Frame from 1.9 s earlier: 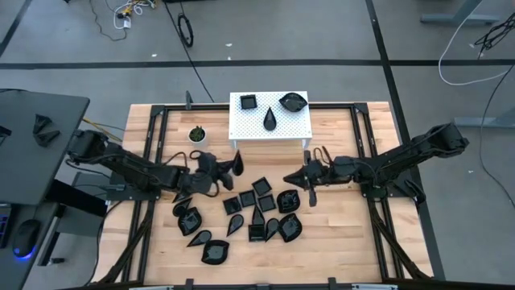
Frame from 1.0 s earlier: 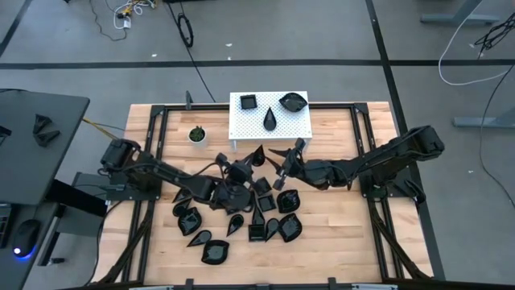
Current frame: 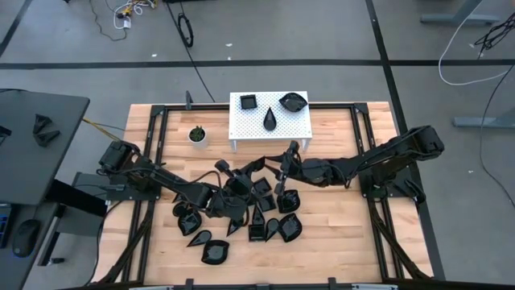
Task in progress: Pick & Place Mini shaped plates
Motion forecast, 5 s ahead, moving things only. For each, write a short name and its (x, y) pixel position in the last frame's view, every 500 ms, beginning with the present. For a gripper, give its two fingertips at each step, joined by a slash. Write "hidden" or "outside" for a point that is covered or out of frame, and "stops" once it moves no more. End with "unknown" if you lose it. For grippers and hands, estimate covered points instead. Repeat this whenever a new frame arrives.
black teardrop plate: (257, 164) (260, 162) (276, 132) (268, 122) stops
robot's left gripper: (254, 163)/(254, 163) (258, 161)/(261, 164) (243, 160)/(252, 168) (243, 163)/(251, 170) stops
robot's right gripper: (263, 163)/(265, 157) (265, 156)/(265, 156) (280, 127)/(280, 127) (272, 117)/(272, 117) (276, 113)/(276, 113) (276, 114)/(276, 113) (276, 114)/(277, 113) (270, 120)/(274, 114) (274, 123)/(275, 122) (274, 126)/(274, 126) (279, 126)/(279, 125)

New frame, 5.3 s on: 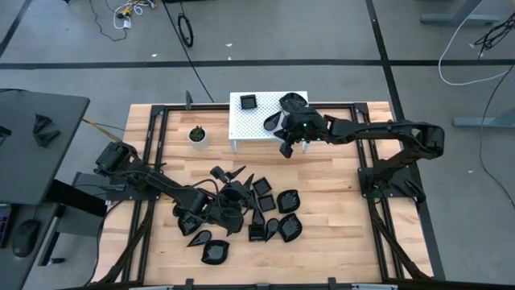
black leaf-shaped plate: (288, 201) (288, 201) (288, 201) (288, 201) (288, 201) (288, 200) (288, 196) (290, 177) (292, 122) (292, 100) (293, 101)
robot's right gripper: (275, 134)/(275, 134) (278, 121)/(279, 121) (274, 124)/(274, 123) (296, 162)/(296, 162) (296, 185)/(296, 184) (286, 193)/(286, 187) (289, 190)/(288, 189) (294, 166)/(294, 166) (303, 99)/(303, 99) (302, 96)/(303, 95) (300, 94)/(302, 92)

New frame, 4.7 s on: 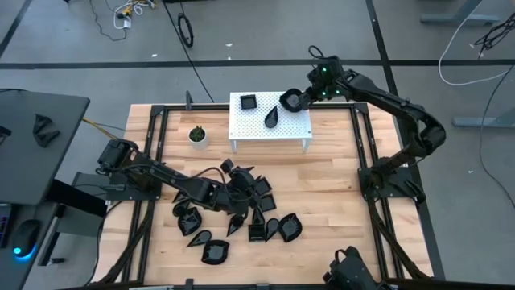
black square plate: hidden hidden hidden hidden (232, 205) (232, 205) (231, 204) (230, 203) (229, 203) (228, 201) (237, 166)
robot's left gripper: (255, 167)/(261, 175) (255, 167)/(261, 175) (255, 167)/(261, 175) (250, 190)/(254, 199) (235, 210)/(239, 219) (234, 205)/(238, 213) (234, 208)/(236, 211) (234, 210)/(235, 211) (233, 209)/(234, 211) (231, 207)/(231, 207) (240, 168)/(240, 168)
robot's right gripper: (302, 96)/(302, 96) (298, 92)/(303, 88) (295, 157)/(293, 149) (303, 195)/(300, 187) (301, 189)/(299, 181) stops

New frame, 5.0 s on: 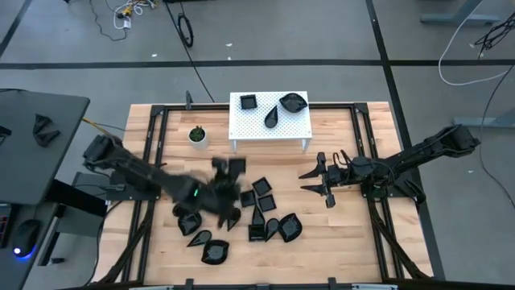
black square plate: (237, 166) (248, 101) stops
robot's left gripper: (240, 168)/(240, 168) (250, 105)/(250, 105) (253, 104)/(253, 105) (249, 104)/(249, 105) (248, 102)/(248, 103) (246, 100)/(249, 105) (239, 107)/(244, 115) (239, 166)/(241, 172) (245, 190)/(247, 195) (252, 188)/(254, 193) (252, 187)/(254, 192)
robot's right gripper: (300, 187)/(299, 178) (300, 187)/(299, 178) (300, 186)/(299, 178) (300, 186)/(299, 178) (300, 186)/(299, 178) (300, 186)/(299, 178) (300, 186)/(299, 178) (300, 187)/(299, 178) (300, 193)/(298, 185) (300, 214)/(296, 207) (292, 219)/(288, 212)

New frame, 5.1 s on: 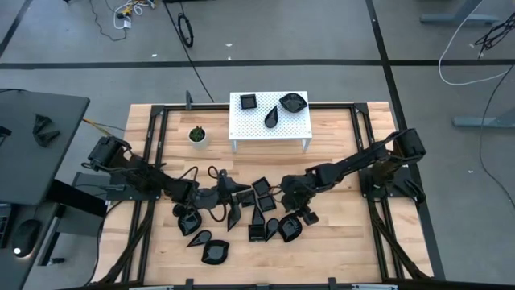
black leaf-shaped plate: (290, 228) (290, 228) (290, 228) (290, 228) (289, 215) (292, 155) (296, 102) stops
robot's right gripper: (291, 219)/(287, 213) (290, 217)/(288, 214) (291, 220)/(288, 214) (288, 218)/(286, 216) (287, 213)/(287, 213) (300, 132)/(300, 132) (302, 98)/(302, 98) (303, 98)/(303, 98) (304, 99)/(305, 99) (300, 95)/(304, 91) (299, 173)/(297, 166)

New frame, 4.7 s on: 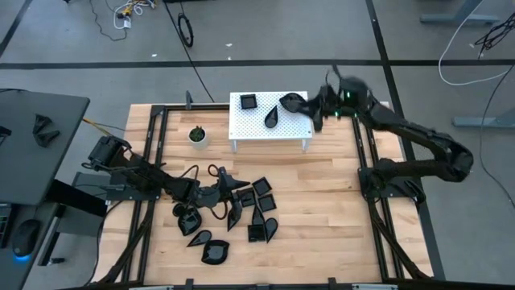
black teardrop plate: (233, 218) hidden hidden (233, 218) (233, 218) (233, 217) (233, 215) (233, 213) (233, 213) (238, 207) (251, 193)
robot's left gripper: (251, 184)/(253, 189) (250, 189)/(252, 194) (252, 213)/(253, 214) (237, 221)/(238, 222) (230, 228)/(231, 229) (239, 227)/(239, 227) (230, 234)/(230, 234) (216, 204)/(216, 205) (224, 210)/(231, 213) (230, 209)/(234, 210) (238, 202)/(238, 203)
robot's right gripper: (297, 111)/(299, 106) (301, 190)/(300, 184) (301, 198)/(300, 193) (292, 208)/(290, 203) (287, 208)/(286, 202) stops

